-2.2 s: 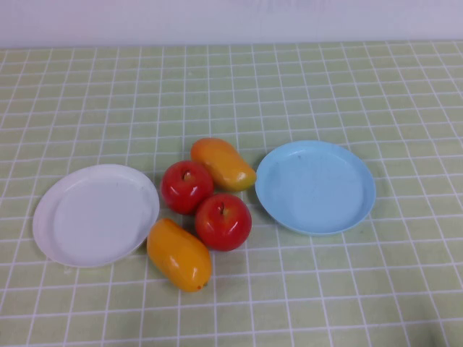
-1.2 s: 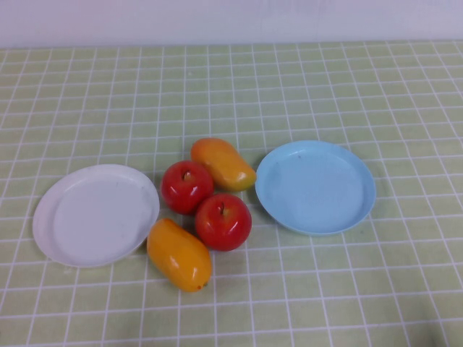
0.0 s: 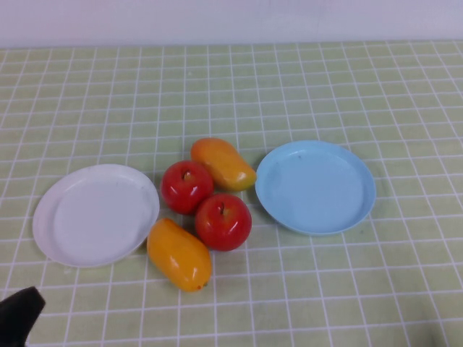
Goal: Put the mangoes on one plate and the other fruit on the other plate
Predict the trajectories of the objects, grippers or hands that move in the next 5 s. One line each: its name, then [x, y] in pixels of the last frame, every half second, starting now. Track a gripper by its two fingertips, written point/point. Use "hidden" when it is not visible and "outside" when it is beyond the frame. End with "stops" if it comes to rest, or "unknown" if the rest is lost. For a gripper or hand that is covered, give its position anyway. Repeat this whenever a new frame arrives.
red apple: [187, 187] [187, 187] [187, 187] [187, 187] [187, 187] [187, 186] [176, 180] [129, 164] [102, 201] [86, 226] [84, 228]
robot's left gripper: [30, 298]/[30, 298] [74, 260]/[75, 260] [138, 196]/[138, 196] [166, 178]/[189, 190] [166, 172]/[196, 193] [174, 167]/[204, 188] [171, 165]/[197, 186] [96, 149]/[132, 165] [56, 199]/[95, 213] [67, 172]/[115, 188] [203, 199]/[238, 234]

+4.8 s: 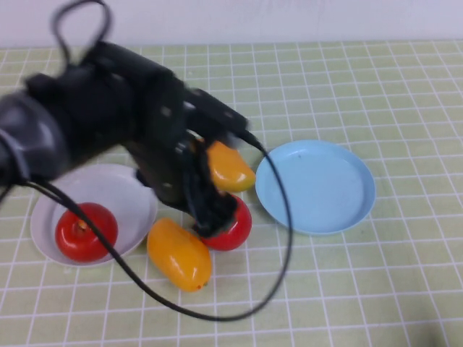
red apple: [86, 232] [81, 221] [80, 223] [81, 226] [82, 230] stops
red apple: [223, 222] [223, 222] [221, 220] [219, 219] [155, 175] [136, 181] [123, 187] [129, 189] [132, 191] stops
robot's left gripper: [175, 193]/[213, 226] [213, 191]/[248, 224] [209, 195]/[241, 227] [210, 196]/[237, 223] [142, 151]/[177, 174] [109, 160]/[144, 176] [99, 157]/[140, 177] [48, 107]/[102, 126] [54, 110]/[97, 125] [46, 125]/[47, 125] [16, 208]/[17, 209]

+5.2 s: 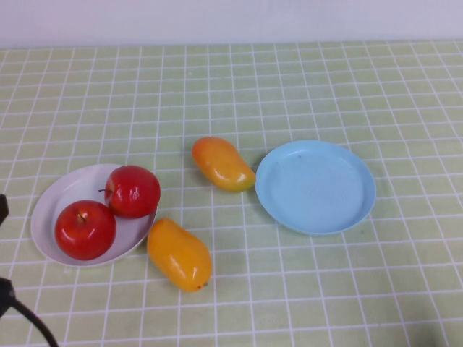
robot's left gripper: outside [9, 228]/[9, 228] outside [11, 336]/[11, 336] stops
robot's right gripper: outside outside outside outside outside outside outside outside [396, 244]/[396, 244] [212, 273]/[238, 248] [153, 269]/[184, 231]

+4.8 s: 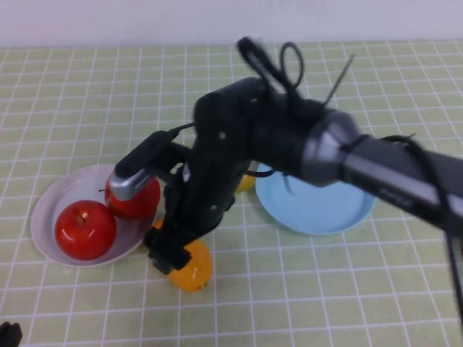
orange mango: [179, 254] [183, 252] [196, 247] [300, 150] [298, 187] stops
red-tinged mango: [223, 164] [223, 164] [223, 164] [223, 164] [223, 164] [223, 164] [223, 163] [231, 158] [270, 137] [310, 137] [350, 168]
robot's right gripper: [161, 266]/[193, 227] [160, 270]/[190, 233] [175, 268]/[200, 240] [273, 158]/[307, 146] [271, 182]/[310, 169] [227, 158]/[261, 136] [201, 169]/[231, 145] [207, 180]/[231, 160] [223, 123]/[258, 108] [308, 155]/[348, 143] [323, 180]/[362, 174]

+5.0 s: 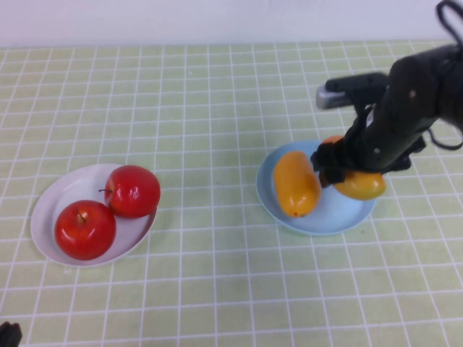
red-tinged mango: [350, 168] [344, 185] [342, 198] stops
robot's right gripper: [323, 180]/[362, 174] [316, 186]/[361, 179] [348, 165]/[383, 160] [404, 171]/[404, 171] [444, 194]/[444, 194] outside outside outside outside stops

